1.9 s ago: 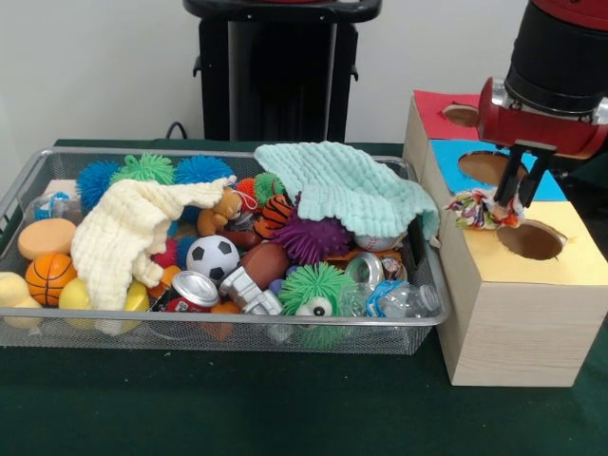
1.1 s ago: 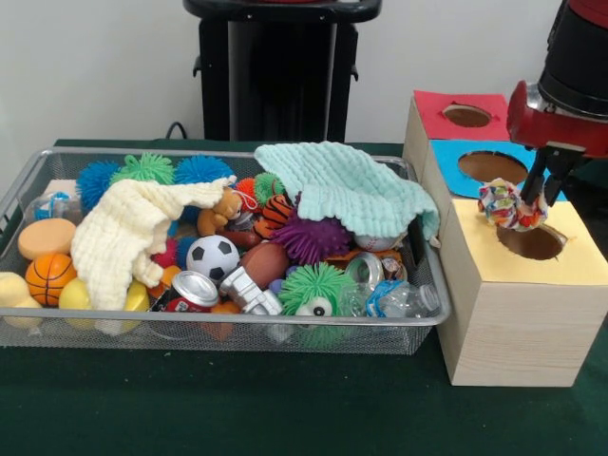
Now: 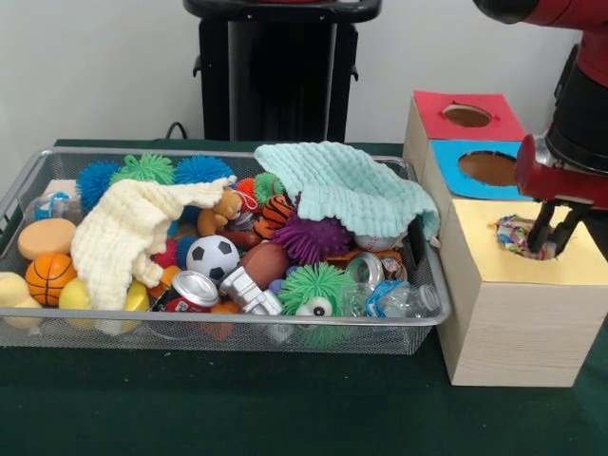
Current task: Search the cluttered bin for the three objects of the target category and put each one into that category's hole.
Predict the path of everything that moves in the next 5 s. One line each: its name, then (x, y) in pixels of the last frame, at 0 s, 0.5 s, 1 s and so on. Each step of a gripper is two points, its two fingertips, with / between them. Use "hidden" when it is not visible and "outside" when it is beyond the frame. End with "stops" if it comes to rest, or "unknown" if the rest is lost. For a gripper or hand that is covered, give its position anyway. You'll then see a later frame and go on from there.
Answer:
crumpled colorful wrapper: (525, 237) (519, 237) (518, 235) (514, 226) (519, 222) (527, 232) stops
gripper: (539, 253)/(526, 251) (540, 255)/(518, 251) (538, 254)/(516, 250) (538, 235)/(516, 232) (556, 185)/(527, 181) (557, 136)/(557, 136) (575, 132)/(538, 126) (571, 135)/(526, 128) (544, 135)/(544, 135) (528, 149)/(528, 149) (500, 199)/(500, 199)

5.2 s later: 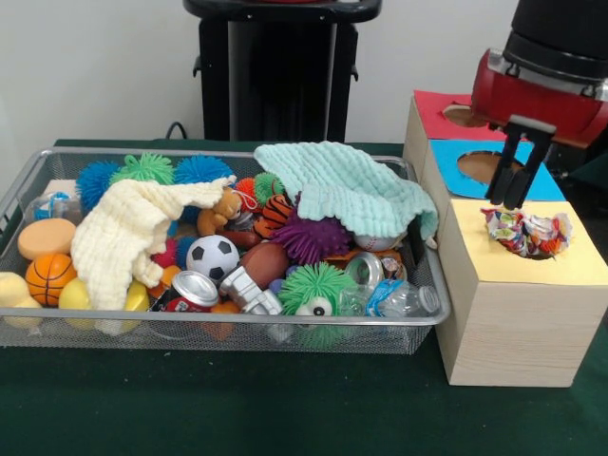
gripper: (498, 200)/(498, 200) (471, 219)/(471, 219) (452, 252)/(452, 252) (447, 251)/(447, 251) (452, 214)/(452, 214) (456, 205)/(456, 205) (461, 221)/(461, 221) (492, 219)/(492, 219) (500, 233)/(500, 233) (506, 252)/(506, 252) (506, 248)/(506, 248)

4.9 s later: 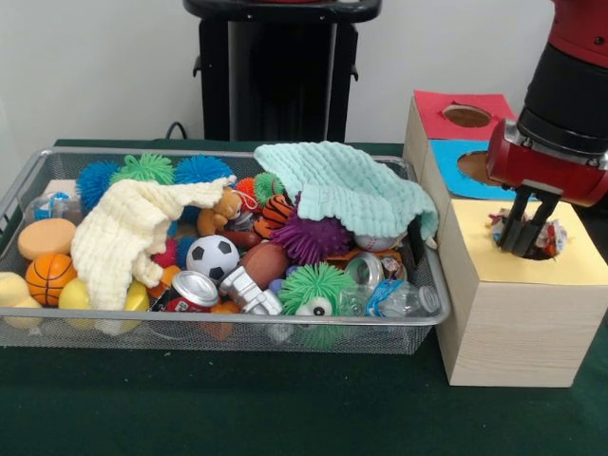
gripper: (506, 249)/(506, 249) (510, 253)/(510, 253) (507, 256)/(507, 256) (500, 242)/(500, 242) (495, 221)/(495, 221) (506, 207)/(506, 207) (507, 205)/(507, 205) (476, 229)/(476, 229) (472, 237)/(472, 237) (480, 234)/(480, 234) (503, 202)/(503, 202)

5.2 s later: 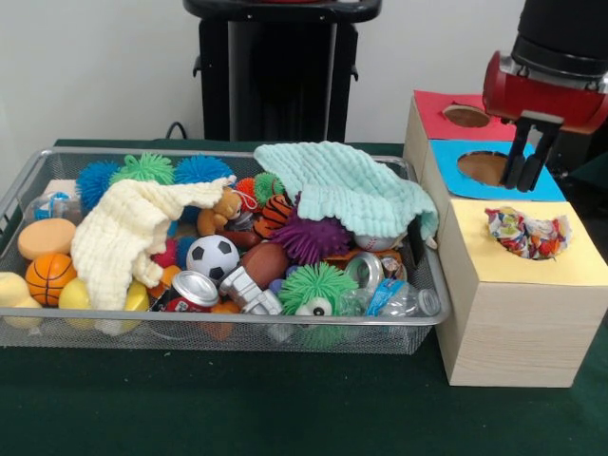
gripper: (508, 188)/(508, 188) (520, 169)/(520, 169) (507, 177)/(507, 177) (456, 222)/(456, 222) (441, 222)/(441, 222) (451, 209)/(451, 209) (455, 207)/(455, 207) (461, 210)/(461, 210) (489, 205)/(489, 205) (505, 201)/(505, 201) (508, 205)/(508, 205)

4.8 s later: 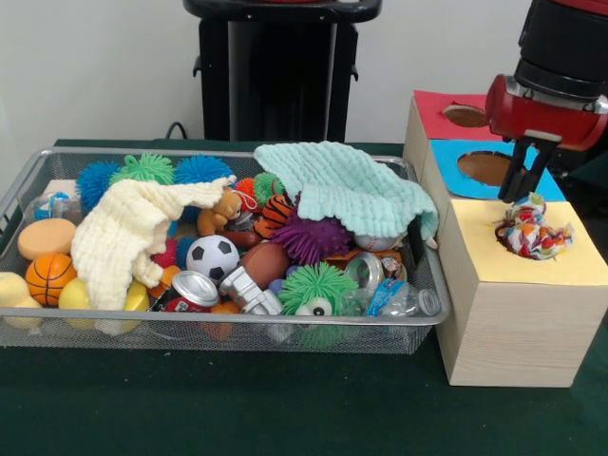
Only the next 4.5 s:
crumpled colorful wrapper: (535, 230) (535, 238) (529, 248) (518, 254) hidden hidden hidden hidden hidden hidden
gripper: (507, 201)/(507, 201) (500, 223)/(500, 223) (496, 254)/(496, 254) (496, 256)/(496, 256) (500, 209)/(500, 209) (491, 133)/(491, 133) (397, 115)/(397, 115) (252, 114)/(252, 114) (158, 85)/(158, 85) (179, 68)/(179, 68)

